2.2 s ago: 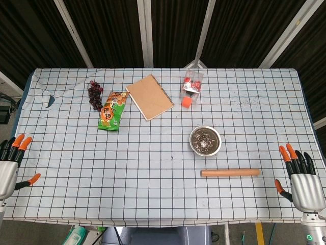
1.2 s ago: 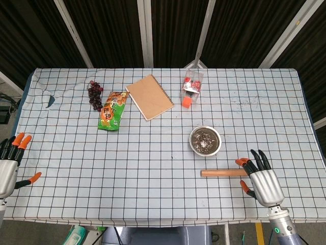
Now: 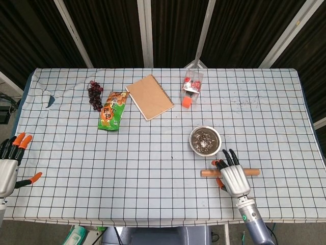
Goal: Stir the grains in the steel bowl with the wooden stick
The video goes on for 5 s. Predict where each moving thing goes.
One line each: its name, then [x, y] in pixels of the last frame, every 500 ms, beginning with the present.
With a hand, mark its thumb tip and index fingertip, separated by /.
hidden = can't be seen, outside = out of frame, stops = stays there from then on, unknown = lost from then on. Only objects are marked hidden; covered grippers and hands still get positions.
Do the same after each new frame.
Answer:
wooden stick: [230, 173] [230, 173] [230, 173] [230, 173] [230, 176] [230, 176] [229, 169] [232, 159] [239, 146] [233, 137] [223, 128]
right robot hand: [218, 179]/[212, 163] [213, 178]/[210, 167] [211, 177]/[208, 168] [210, 177]/[208, 168] [209, 178]/[208, 168] [209, 176]/[208, 167] [211, 170]/[211, 161] [219, 160]/[219, 150] [234, 143]/[238, 132] [232, 133]/[239, 123] [226, 124]/[236, 116]

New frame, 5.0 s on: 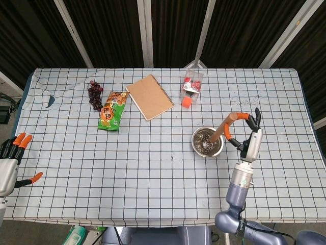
wooden stick: [223, 128] [218, 128] [212, 132] [209, 135] [208, 132] [212, 131] [212, 133] [214, 128] [230, 131] [245, 145] [252, 161]
right robot hand: [226, 124]/[236, 116] [220, 125]/[229, 116] [214, 129]/[223, 121] [210, 132]/[218, 125] [209, 128]/[216, 120] [213, 127]/[221, 120] [213, 130]/[221, 122] [215, 125]/[224, 117] [229, 129]/[236, 119] [238, 145]/[241, 134] [236, 163]/[235, 153]

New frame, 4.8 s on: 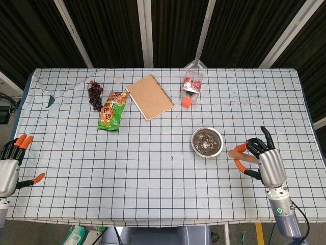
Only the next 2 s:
wooden stick: [251, 159] [252, 163] [247, 166] [246, 168] [245, 169]
right robot hand: [236, 160]/[236, 149] [235, 168]/[234, 158] [231, 172]/[229, 162] [231, 175]/[227, 161] [240, 172]/[233, 153]

